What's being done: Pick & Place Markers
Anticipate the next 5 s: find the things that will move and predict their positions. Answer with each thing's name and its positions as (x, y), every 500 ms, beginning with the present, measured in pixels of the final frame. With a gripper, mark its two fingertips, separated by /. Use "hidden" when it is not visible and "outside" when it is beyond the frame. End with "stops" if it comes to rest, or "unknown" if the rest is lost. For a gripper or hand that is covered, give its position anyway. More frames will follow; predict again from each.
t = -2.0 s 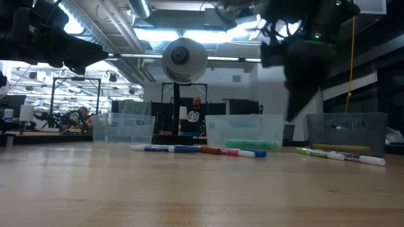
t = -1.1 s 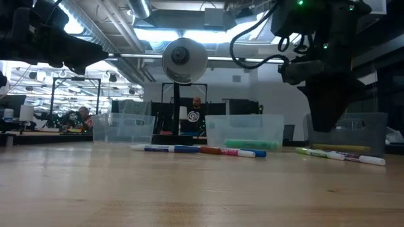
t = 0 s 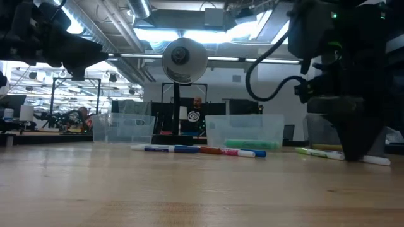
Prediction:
magenta marker: (355, 158) (342, 155) (330, 152) (267, 118) (203, 82) (173, 57) (166, 45) (166, 45) (166, 45) (159, 46) (143, 50)
light blue marker: (164, 148) (163, 148) (162, 148) (152, 148) (140, 148) (130, 149) (121, 150) stops
dark purple marker: (165, 149) (164, 149) (163, 149) (158, 150) (149, 151) (139, 152) (129, 152) (116, 154) (96, 156) (62, 159) (42, 160)
lime green marker: (320, 153) (281, 154) (242, 155) (243, 155) stops
red and white marker: (228, 152) (219, 152) (211, 151) stops
blue marker: (239, 152) (230, 152) (221, 153) (222, 153) stops
robot's left gripper: (108, 56)/(102, 49) (108, 56)/(102, 48) (107, 57)/(102, 48) (108, 75)/(104, 68) (123, 66)/(118, 58) (138, 57)/(134, 44) (169, 51)/(168, 39) (172, 49)/(172, 39) (172, 43)/(172, 41) (171, 50)/(171, 48) (152, 56)/(153, 55)
robot's right gripper: (347, 172)/(355, 167) (349, 173)/(350, 172) (328, 156)/(329, 156) (269, 120)/(270, 120) (203, 86)/(204, 87) (176, 59)/(177, 60) (171, 51)/(172, 52) (171, 51)/(172, 52) (171, 52)/(173, 53) (177, 64)/(184, 68) (197, 86)/(205, 90)

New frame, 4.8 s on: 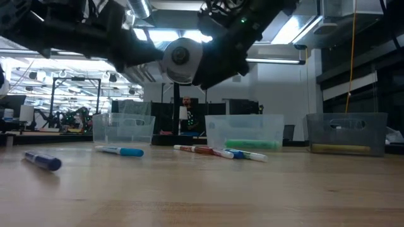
magenta marker: (152, 47) (130, 53) (120, 78) (118, 96) (118, 119) (127, 139) (132, 140) stops
robot's left gripper: (163, 56)/(163, 55) (136, 59)/(137, 59) (123, 79)/(124, 81) (124, 100)/(124, 102) (121, 108)/(121, 112) (120, 105)/(120, 112) (127, 86)/(130, 92) (141, 69)/(141, 71) (126, 82)/(117, 80) (124, 118)/(113, 120) (116, 151)/(103, 156)
robot's right gripper: (194, 84)/(202, 87) (204, 93)/(211, 95) (207, 94)/(213, 96) (205, 93)/(212, 95) (205, 93)/(212, 95) (205, 93)/(212, 95) (205, 93)/(212, 95) (205, 94)/(212, 95) (204, 93)/(211, 95) (202, 91)/(209, 93) (201, 90)/(209, 93)

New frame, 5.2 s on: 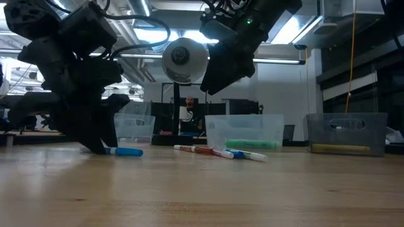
light blue marker: (112, 151) (112, 151) (114, 129) (125, 105) (130, 82) (128, 79) (125, 83) (120, 91) (119, 95) (117, 115) (115, 139)
robot's left gripper: (115, 152)/(103, 156) (108, 152)/(106, 152) (113, 129)/(112, 129) (126, 105)/(125, 105) (131, 79)/(131, 78) (129, 78)/(129, 78) (124, 85)/(125, 84) (119, 92)/(119, 92) (117, 93)/(117, 94) (124, 88)/(124, 89) (123, 91)/(123, 91)
robot's right gripper: (201, 90)/(209, 92) (205, 92)/(211, 96) (225, 92)/(228, 99) (270, 47)/(263, 63) (305, 46)/(293, 60) (327, 35)/(309, 47) (341, 8)/(318, 20) (342, 8)/(319, 21) (342, 11)/(318, 24) (342, 15)/(318, 28) (346, 17)/(320, 30)

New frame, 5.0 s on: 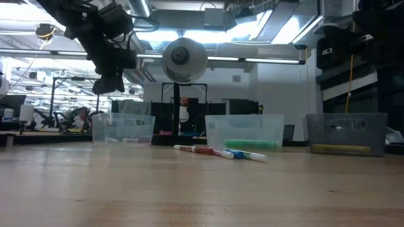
robot's left gripper: (123, 91)/(123, 91) (132, 90)/(132, 90) (138, 87)/(138, 87) (143, 79)/(143, 79) (139, 70)/(139, 70) (98, 70)/(95, 68) (112, 69)/(101, 63) (137, 99)/(125, 101) (96, 112)/(85, 107) outside outside
robot's right gripper: (346, 17)/(320, 30) (340, 10)/(317, 24) (338, 38)/(316, 50) (324, 59)/(313, 66) (326, 68)/(316, 73) stops

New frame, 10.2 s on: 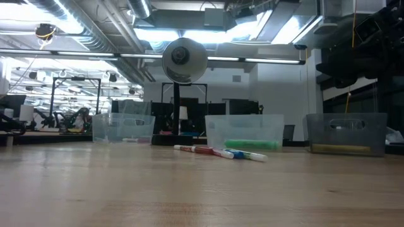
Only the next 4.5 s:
dark purple marker: hidden hidden hidden hidden hidden hidden hidden (71, 152) (109, 151) (139, 151)
robot's left gripper: outside outside outside outside outside outside outside outside (120, 81)/(120, 81) (137, 113)/(128, 117)

